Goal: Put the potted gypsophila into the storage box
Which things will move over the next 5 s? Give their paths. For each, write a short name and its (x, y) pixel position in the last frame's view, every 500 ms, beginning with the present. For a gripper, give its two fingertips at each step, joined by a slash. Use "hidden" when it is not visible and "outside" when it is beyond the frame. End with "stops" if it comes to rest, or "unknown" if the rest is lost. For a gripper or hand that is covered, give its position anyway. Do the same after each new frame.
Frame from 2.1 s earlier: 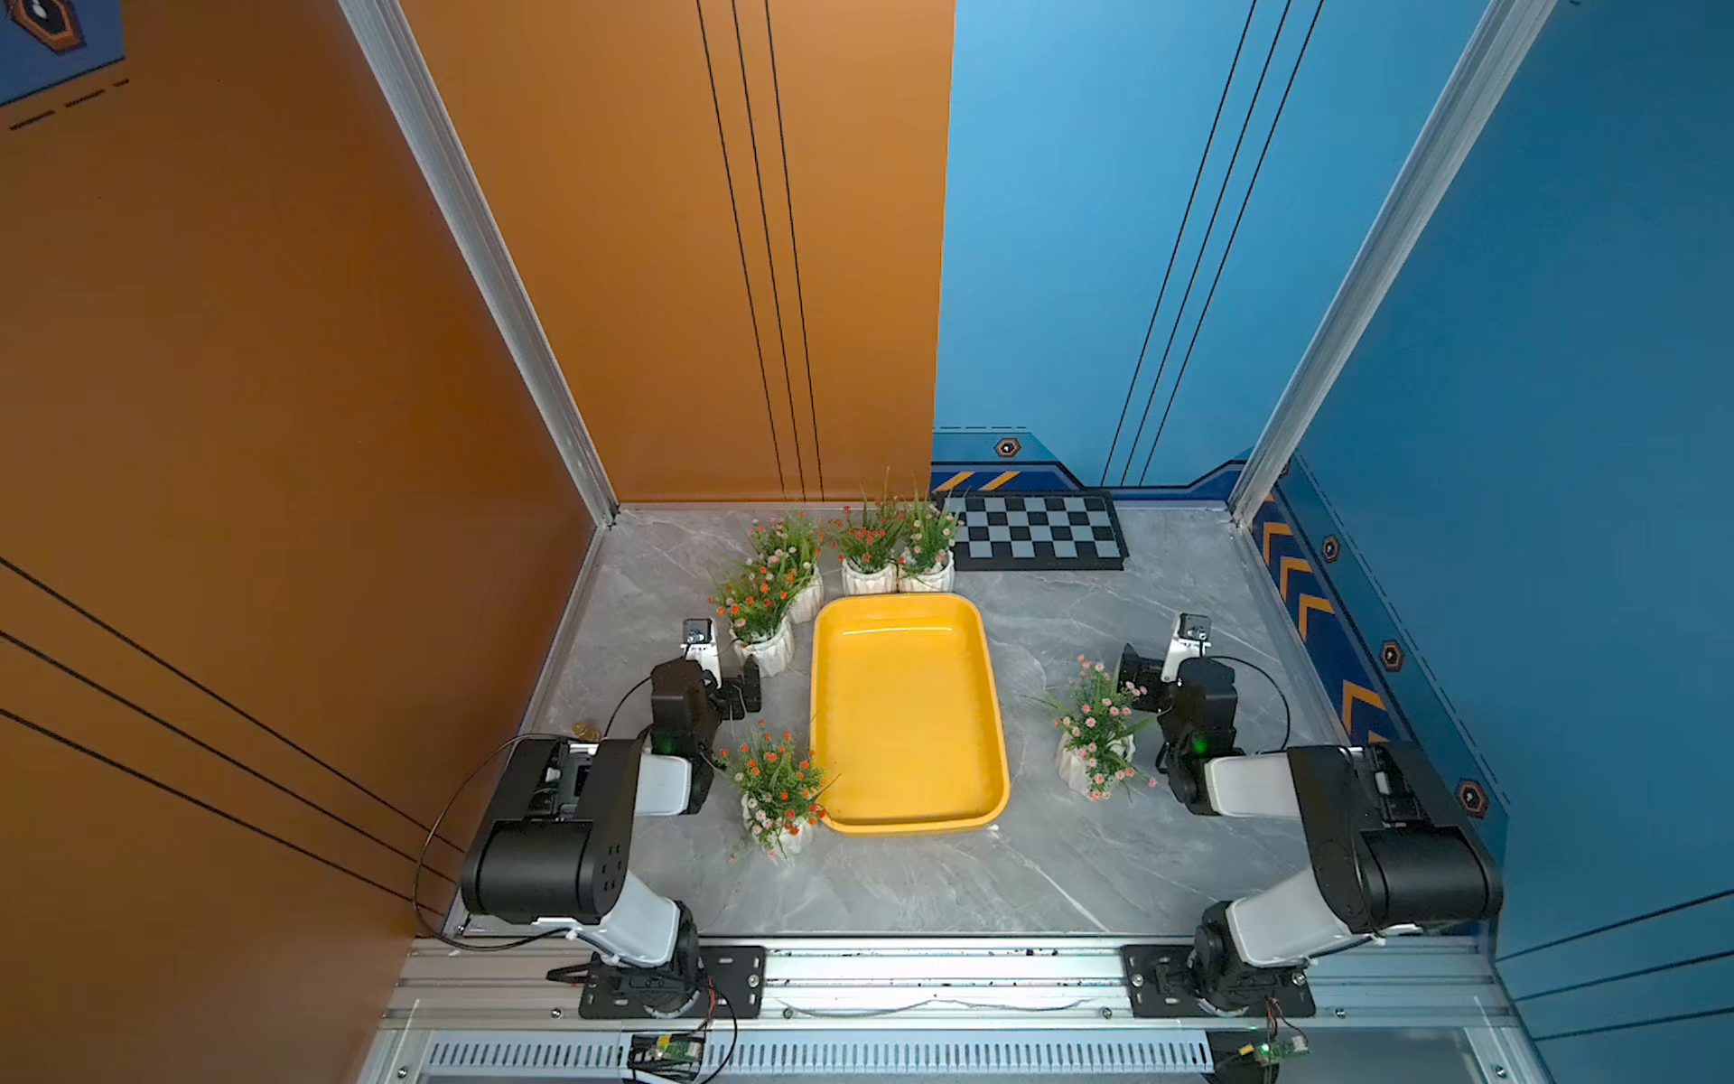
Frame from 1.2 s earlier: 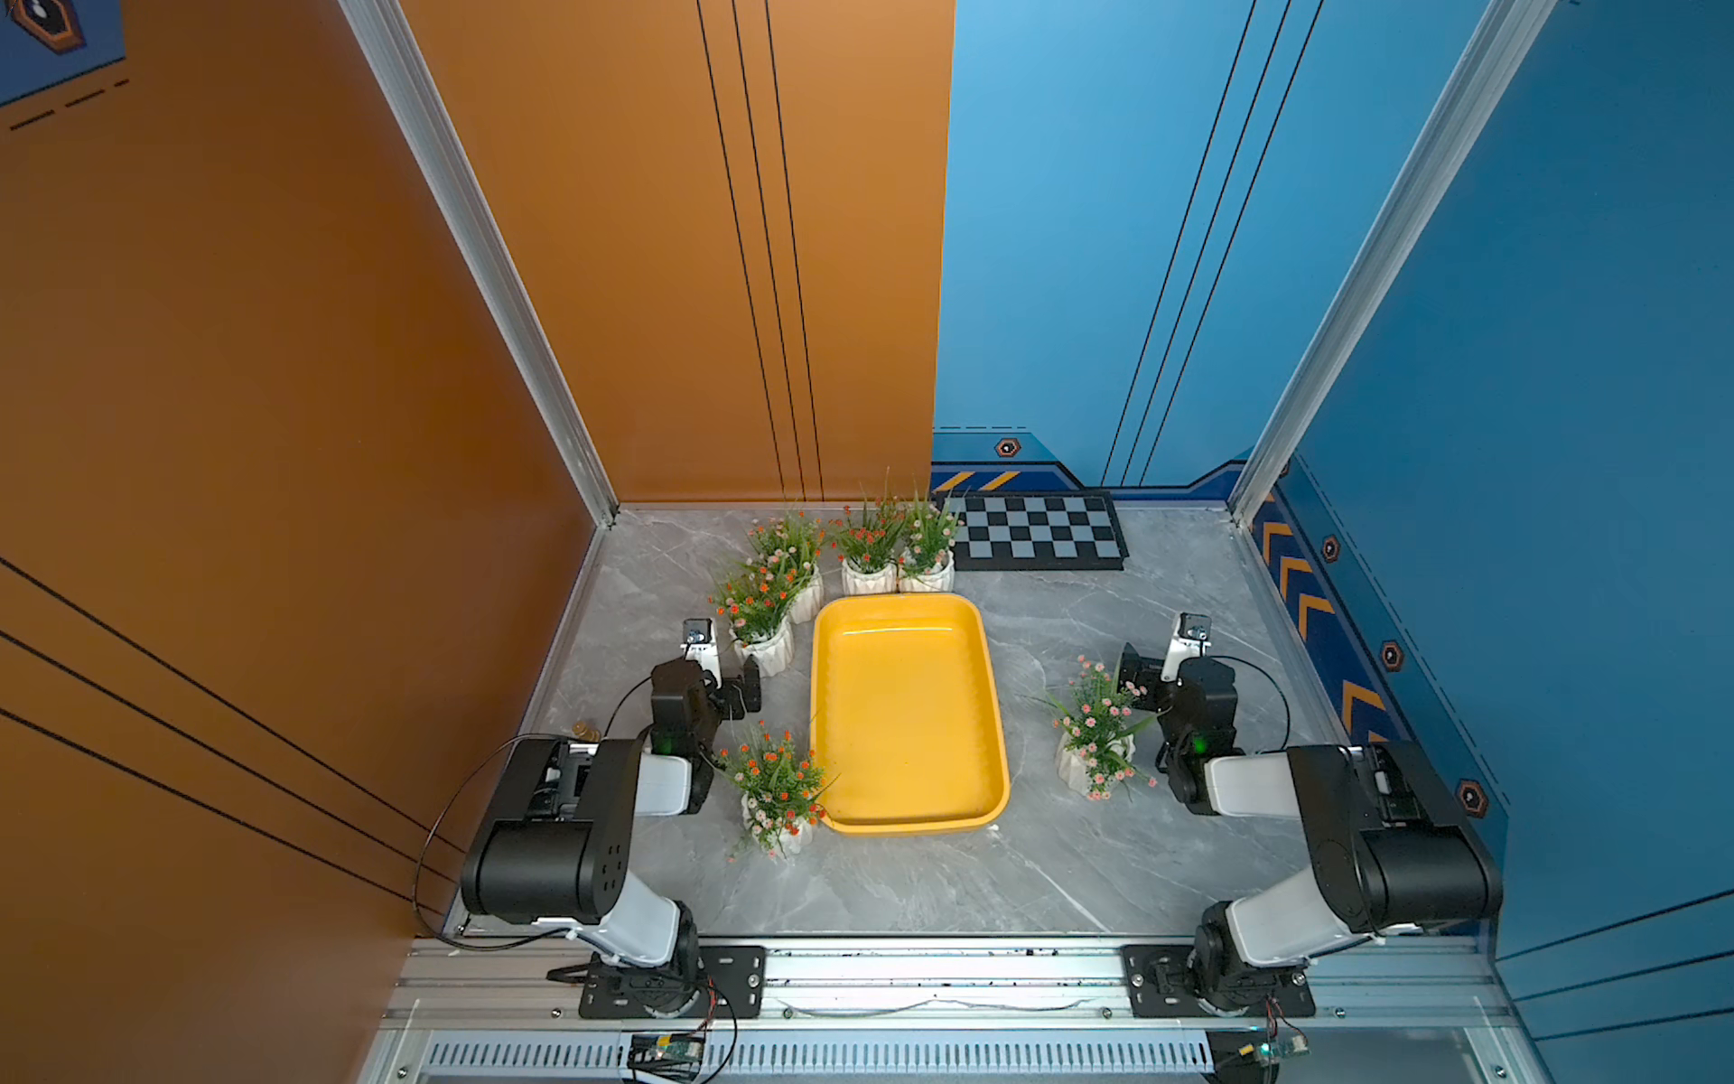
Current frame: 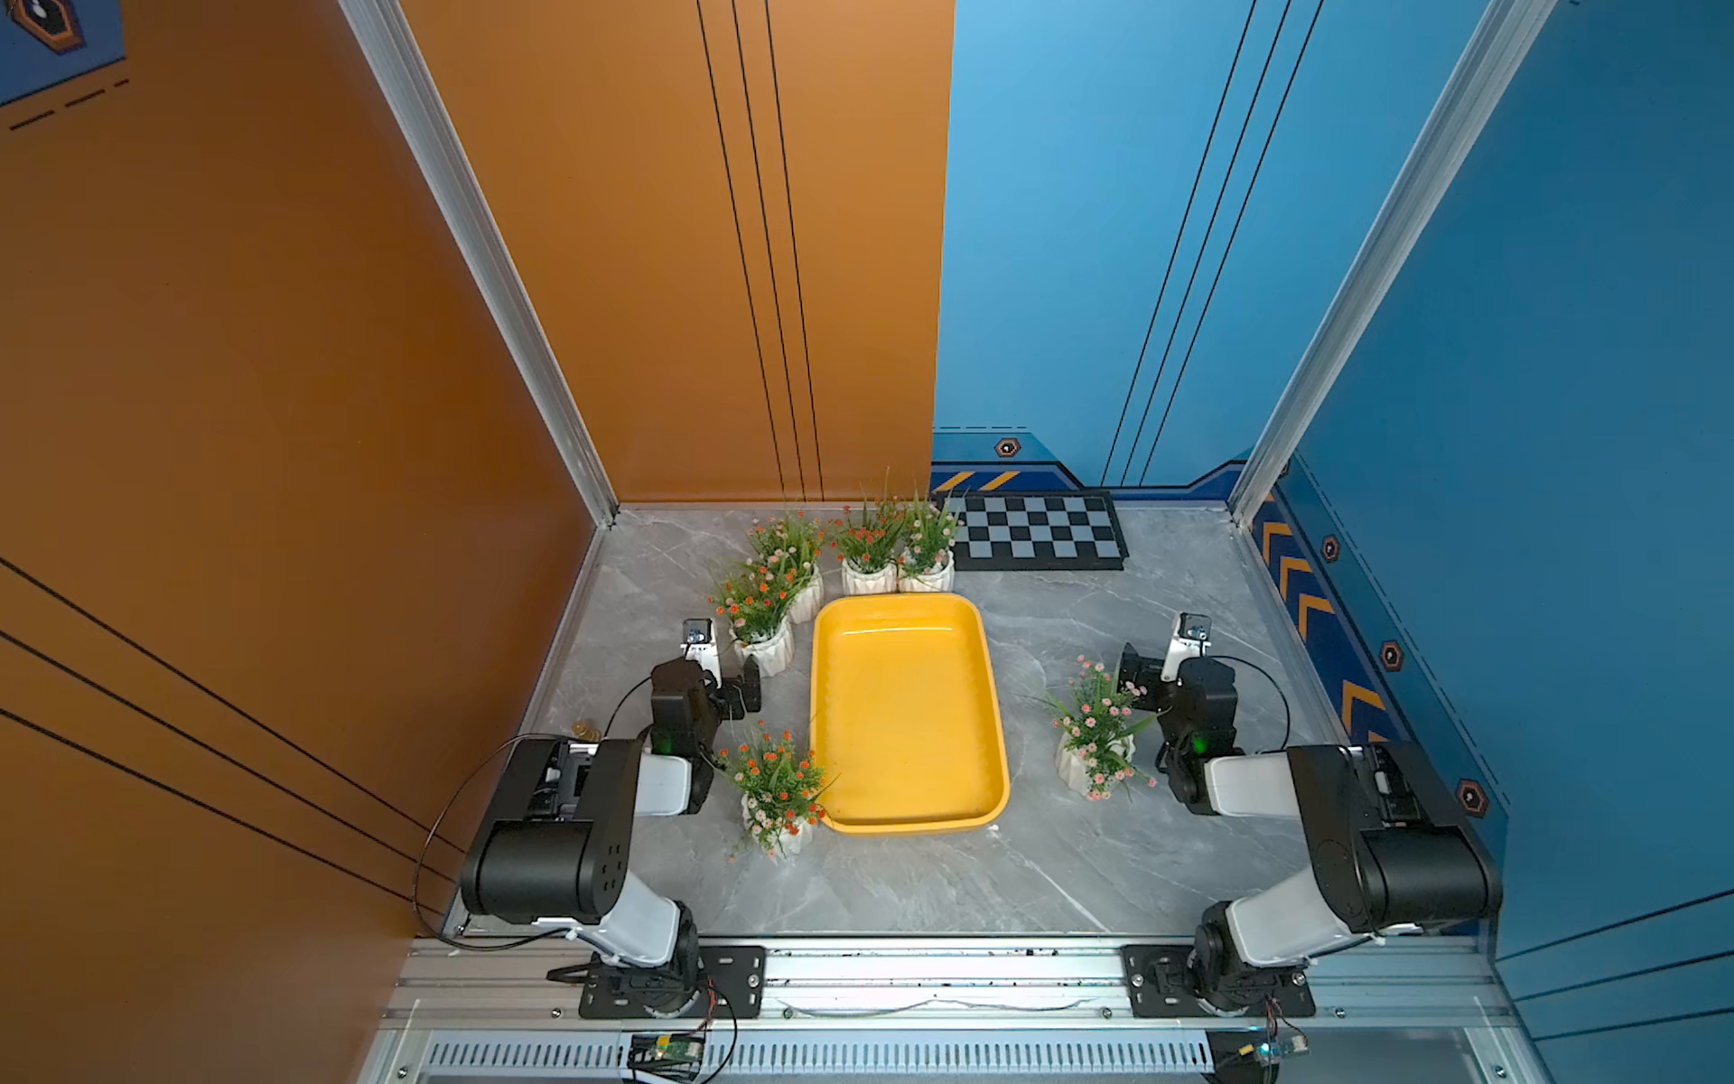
robot's left gripper: (688, 659)/(752, 659) (688, 659)/(751, 659) (653, 585)/(730, 580) (831, 628)/(899, 633) (895, 642)/(957, 643) (875, 621)/(940, 627) (860, 603)/(928, 616) (876, 614)/(940, 629) (876, 615)/(939, 630) (863, 604)/(928, 618) (808, 596)/(877, 604)
robot's right gripper: (1129, 647)/(1196, 656) (1129, 642)/(1197, 651) (1157, 569)/(1233, 582) (1064, 599)/(1128, 609) (1018, 639)/(1064, 654) (1104, 594)/(1156, 621) (1226, 667)/(1287, 712) (1158, 733)/(1207, 760) (1136, 743)/(1178, 761) (1145, 630)/(1192, 647) (1010, 550)/(1057, 556)

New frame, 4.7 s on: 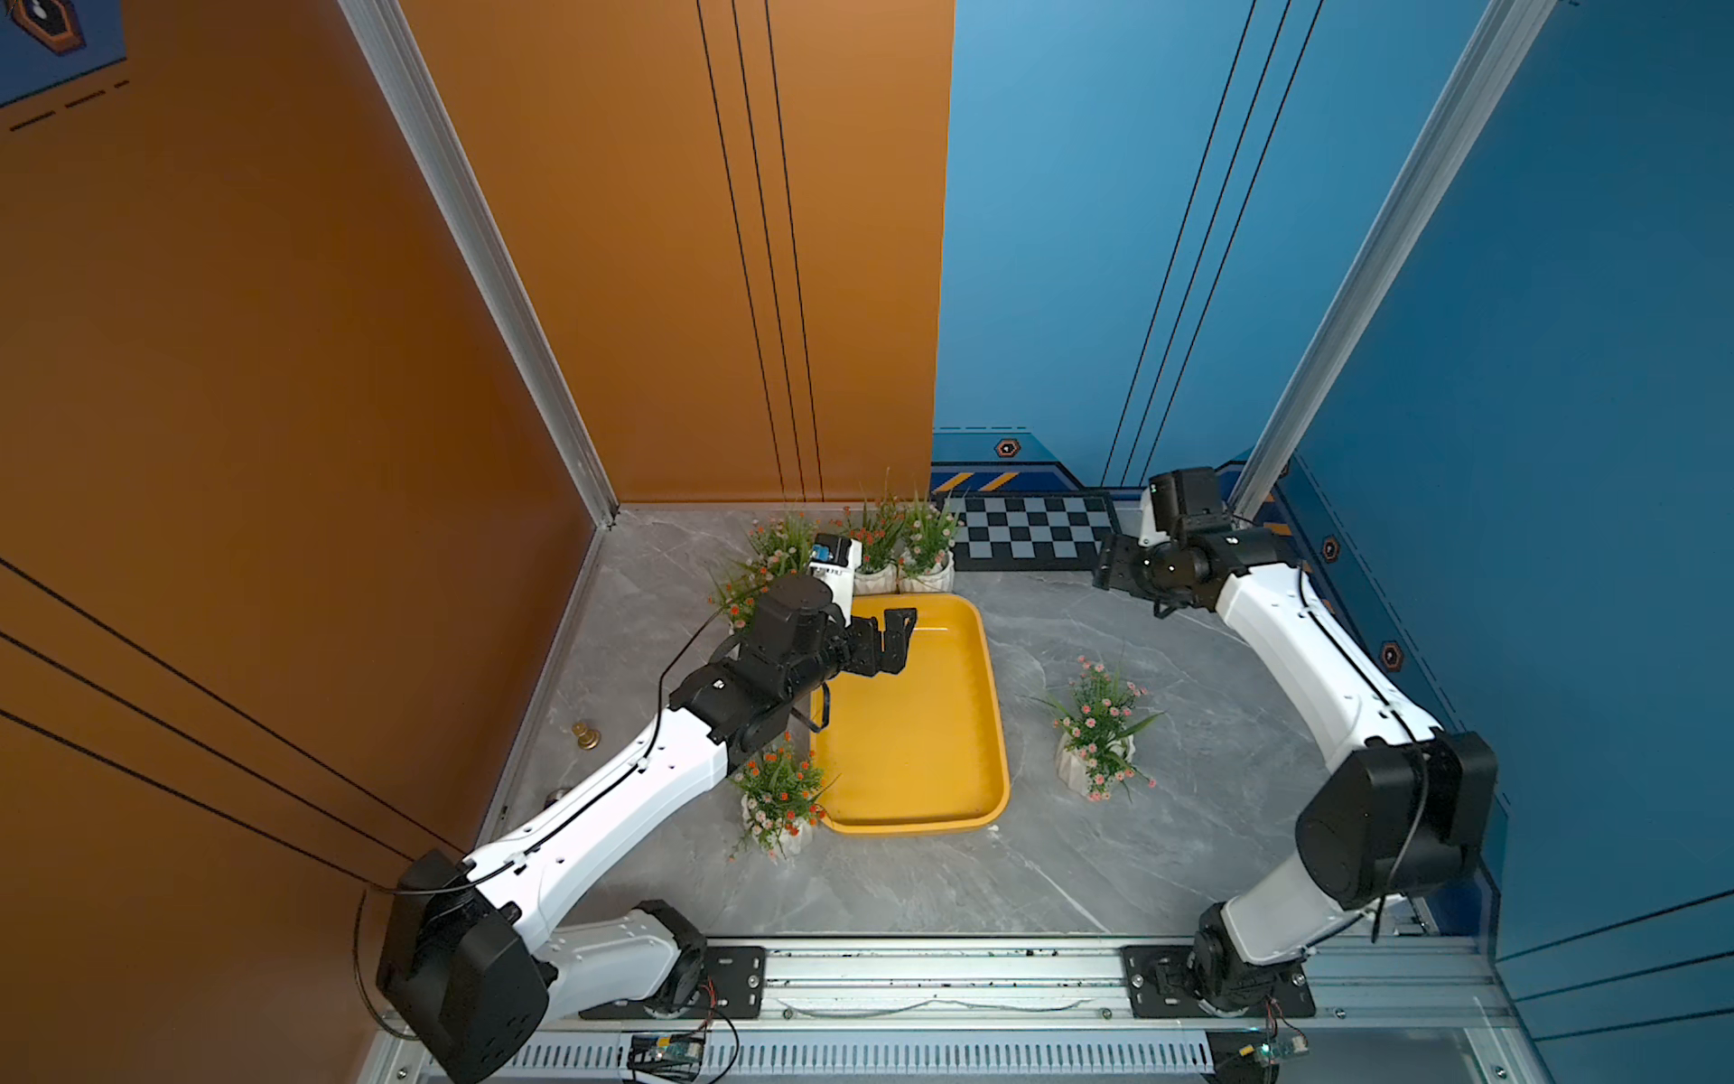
white pot with pale pink flowers: (927, 547) (927, 547) (924, 547) (924, 547) (924, 547) (924, 547) (924, 547) (955, 560) (984, 571) stops
robot's left gripper: (847, 601)/(914, 614) (789, 599)/(858, 605) (759, 616)/(829, 619) (755, 620)/(825, 621) (754, 620)/(825, 621) (753, 619)/(823, 621) (753, 622)/(823, 622) (745, 625)/(815, 623) (757, 628)/(827, 629) (814, 625)/(883, 642) (907, 570)/(968, 602)
robot's right gripper: (1096, 569)/(1146, 581) (971, 548)/(1015, 552) (940, 563)/(980, 567) (941, 562)/(973, 567) (942, 556)/(970, 561) (944, 557)/(955, 559) (947, 555)/(951, 555) (967, 519)/(970, 519) (988, 507)/(1004, 511) (1030, 535)/(1060, 547) (1036, 555)/(1066, 569)

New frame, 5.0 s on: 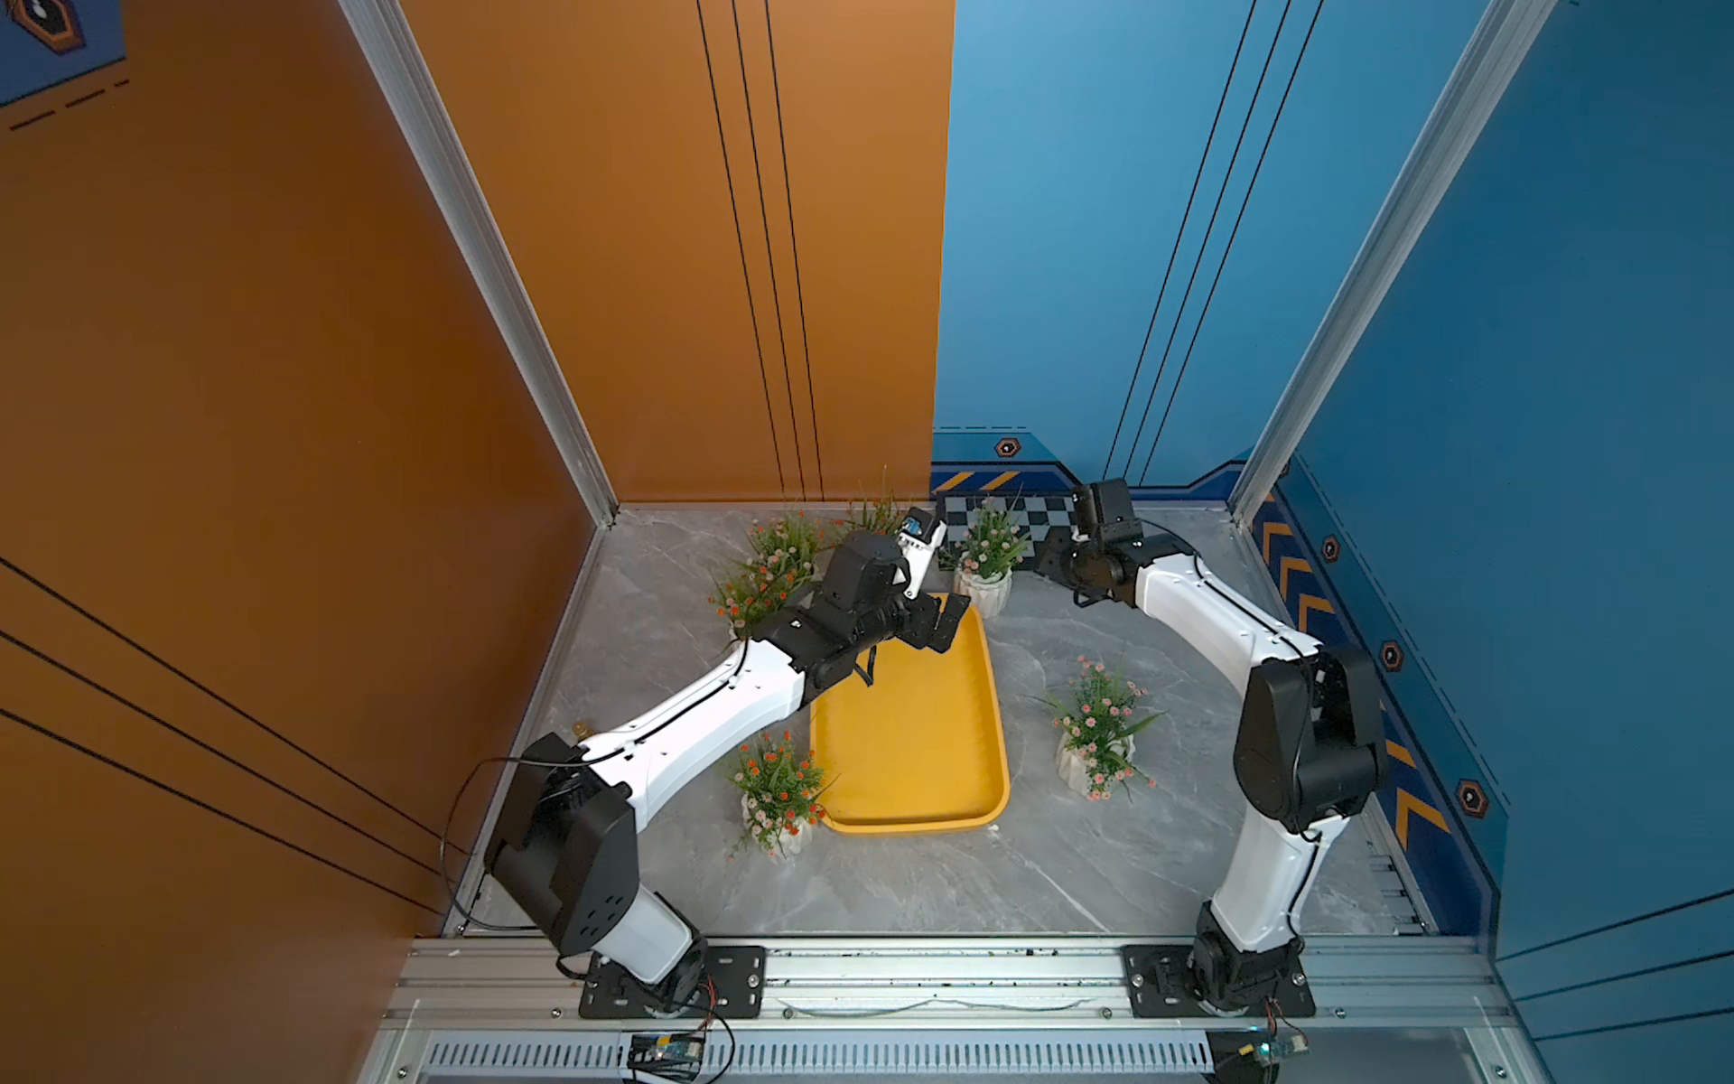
white pot with pale pink flowers: (989, 564) (987, 564) (985, 563) (983, 560) (982, 557) (986, 556) (994, 558) (979, 551) (930, 576) (869, 631) (857, 630)
robot's left gripper: (907, 570)/(968, 602) (937, 556)/(994, 588) (937, 553)/(995, 585) (935, 559)/(993, 591) (930, 566)/(988, 597) (924, 569)/(983, 600) (916, 574)/(975, 605) (889, 577)/(952, 608) (837, 596)/(905, 626) (779, 621)/(853, 646) (768, 632)/(841, 654)
robot's right gripper: (1036, 555)/(1066, 569) (1012, 573)/(1037, 584) (999, 572)/(1022, 583) (992, 554)/(1017, 565) (986, 565)/(1006, 573) (996, 565)/(1000, 567) (1003, 566)/(1007, 566) (1032, 538)/(1037, 539) (957, 591)/(961, 591) (886, 633)/(891, 633) (874, 630)/(879, 630)

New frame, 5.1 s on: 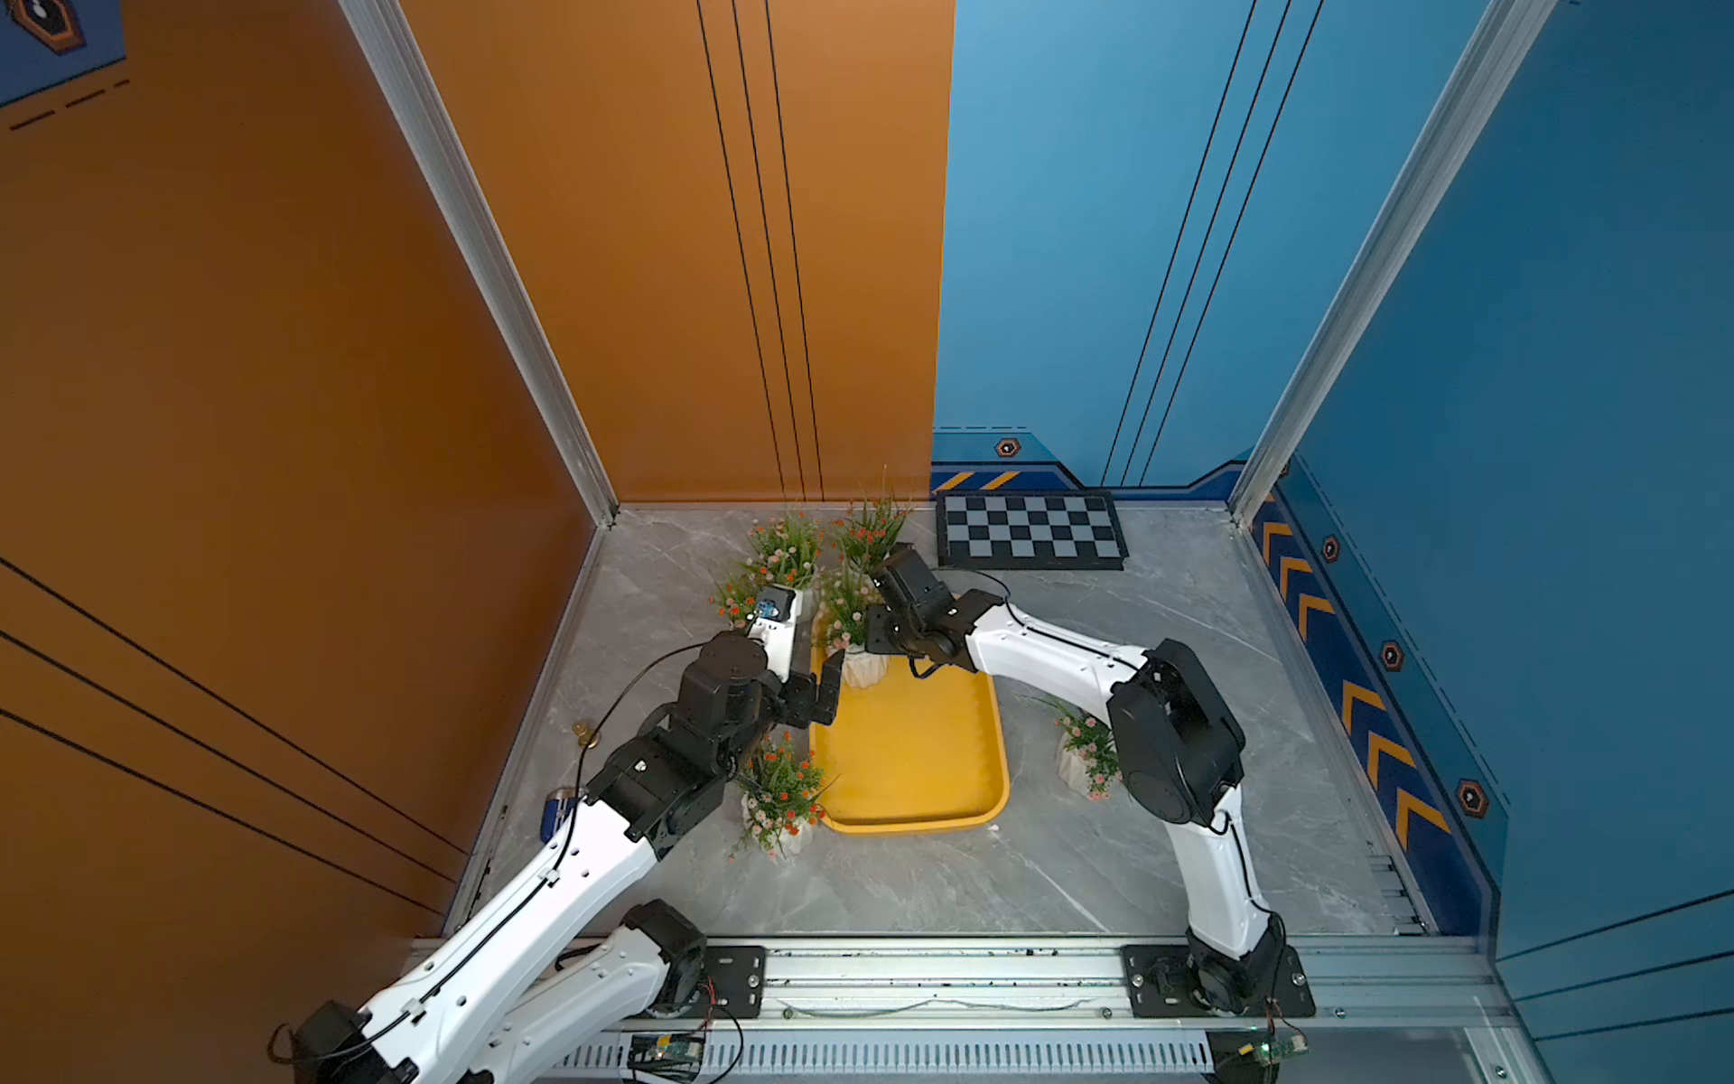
white pot with red flowers: (870, 550) (870, 550) (870, 550) (870, 550) (870, 550) (871, 549) (875, 547) (902, 541) (928, 528) (940, 591) (927, 648)
robot's left gripper: (768, 632)/(841, 654) (778, 626)/(850, 648) (814, 578)/(884, 600) (813, 562)/(883, 579) (812, 562)/(881, 579) (807, 565)/(877, 581) (807, 578)/(876, 595) (806, 582)/(875, 599) (803, 583)/(875, 602) (808, 608)/(882, 630) (786, 632)/(862, 650)
robot's right gripper: (871, 628)/(884, 628) (909, 559)/(937, 561) (946, 536)/(971, 541) (912, 553)/(932, 558) (881, 555)/(901, 559) (884, 555)/(898, 558) (895, 557)/(900, 558) (922, 546)/(926, 546) (961, 507)/(966, 509) (969, 586)/(974, 587) (955, 587)/(956, 587)

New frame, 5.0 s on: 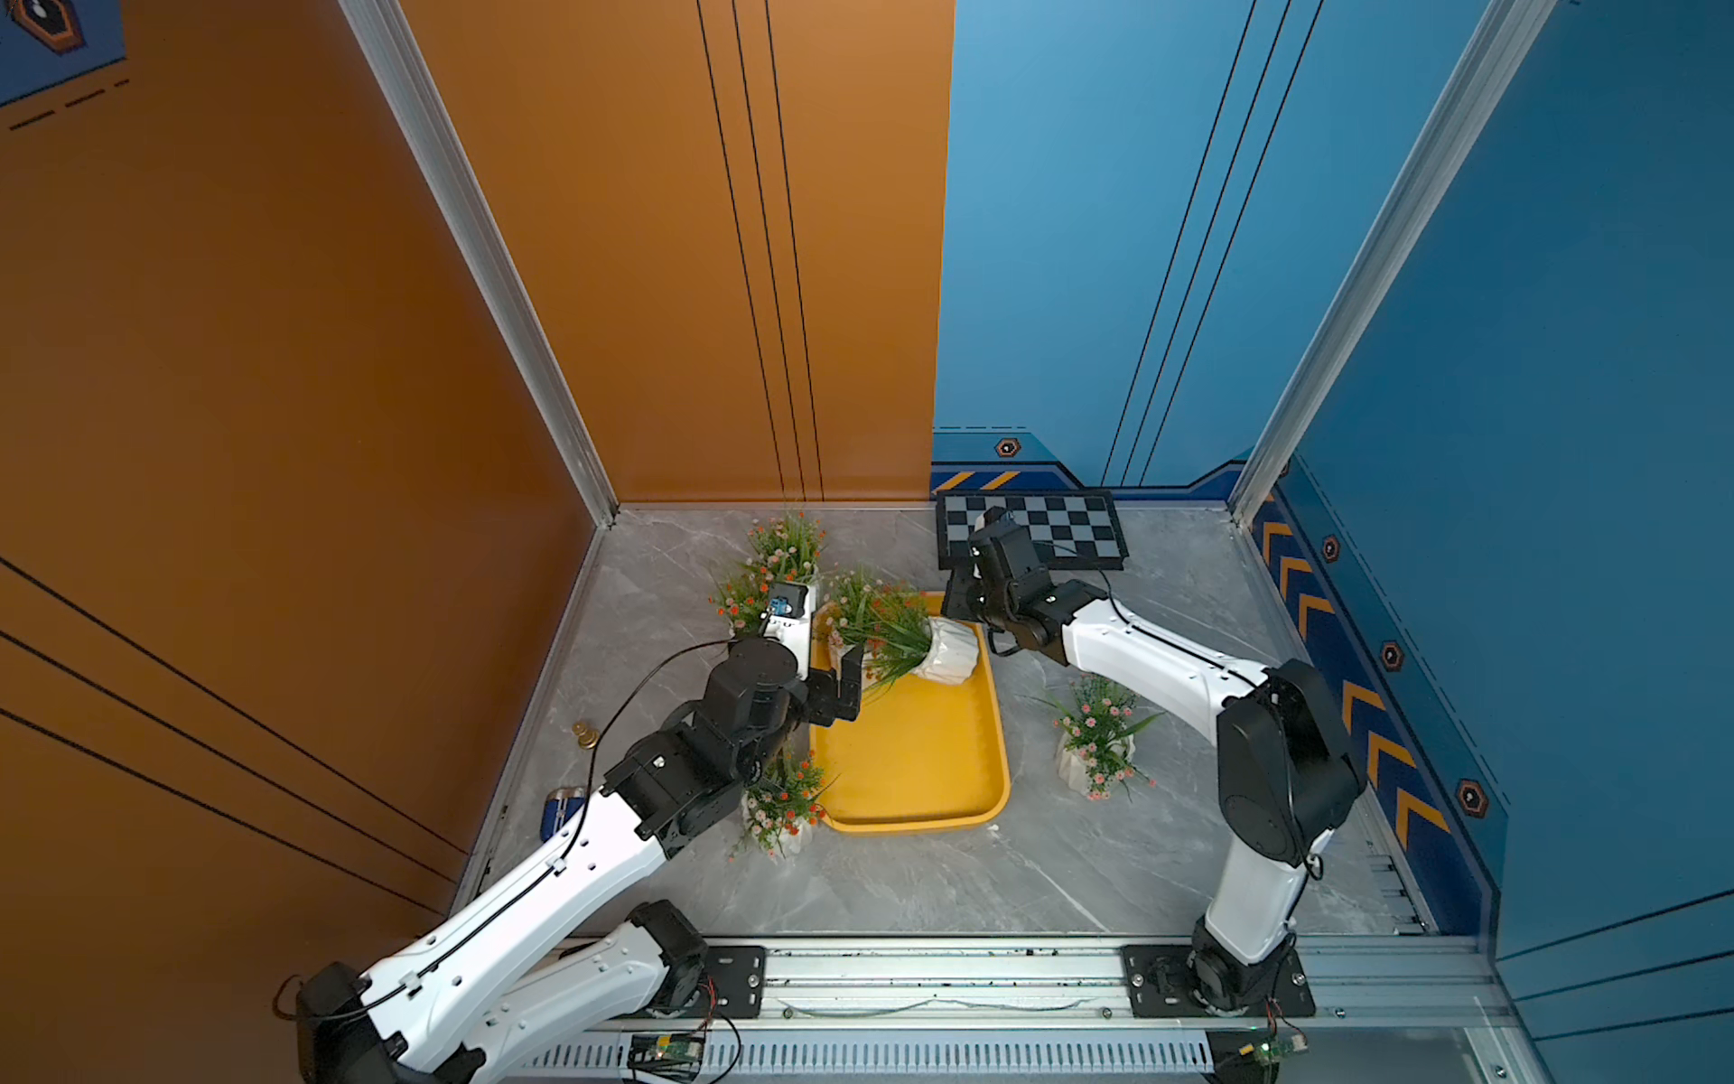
white pot with red flowers: (927, 648) (924, 668) (924, 702) (920, 732) (918, 741) (918, 743) (923, 734) (935, 708) (954, 667) (967, 631) (937, 602)
yellow storage box: (908, 710) (908, 710) (908, 710) (908, 710) (908, 710) (908, 710) (918, 706) (932, 698) (946, 688) stops
robot's left gripper: (786, 632)/(862, 650) (782, 635)/(858, 651) (782, 635)/(858, 652) (769, 654)/(844, 671) (757, 672)/(832, 691) (723, 686)/(801, 698) (705, 696)/(784, 701) (706, 696)/(785, 701) (713, 690)/(792, 695) (734, 671)/(811, 677) (728, 661)/(805, 664)
robot's right gripper: (954, 587)/(956, 587) (949, 605)/(966, 607) (935, 641)/(963, 635) (927, 708)/(956, 696) (923, 730)/(952, 718) (926, 728)/(959, 714) (947, 708)/(965, 702) (970, 682)/(980, 680) (988, 652)/(993, 652) (990, 633)/(1001, 636) (962, 605)/(968, 608)

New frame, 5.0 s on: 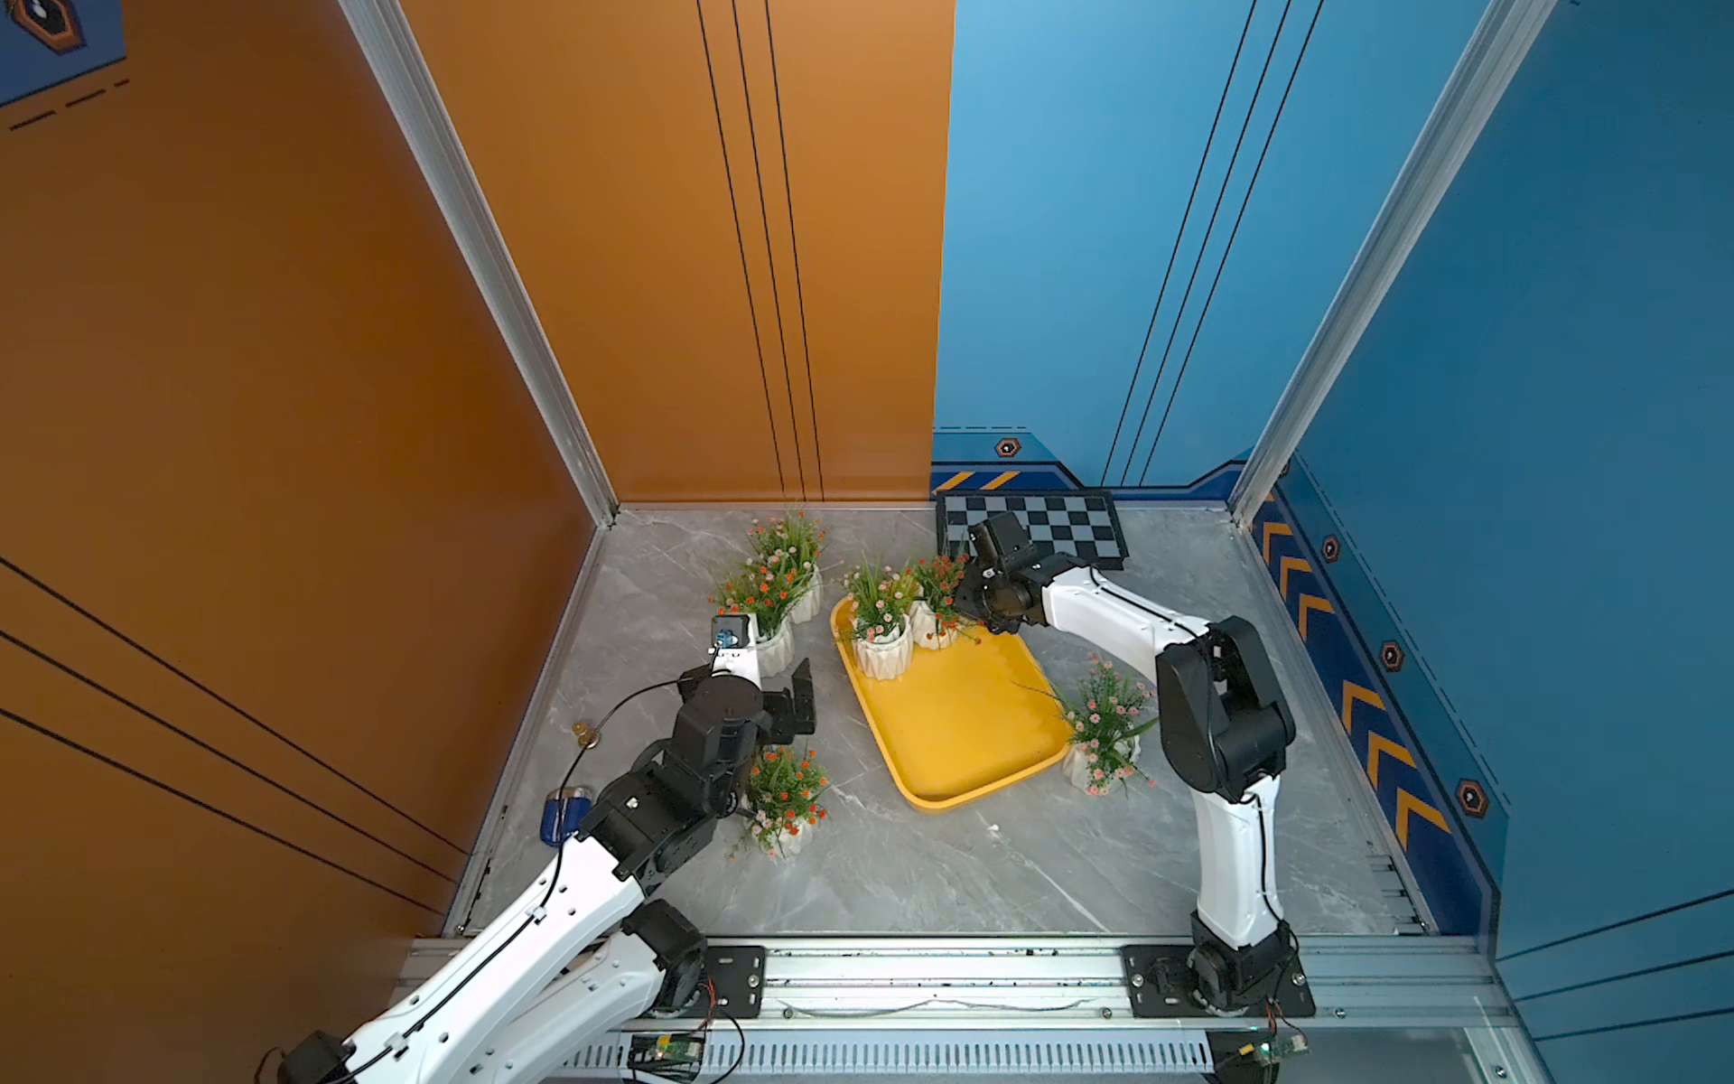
robot's left gripper: (728, 661)/(805, 664) (689, 665)/(766, 652) (661, 695)/(729, 661) (692, 733)/(753, 694) (733, 688)/(774, 652) (737, 667)/(766, 630) (733, 668)/(757, 637) (739, 656)/(754, 640) (739, 646)/(747, 640) stops
robot's right gripper: (962, 605)/(968, 608) (964, 598)/(975, 602) (958, 562)/(990, 567) (970, 556)/(1012, 554) (986, 565)/(1035, 560) (988, 571)/(1037, 566) (991, 572)/(1039, 567) (993, 572)/(1042, 568) (994, 574)/(1042, 570) (997, 577)/(1045, 573) (1008, 574)/(1061, 570)

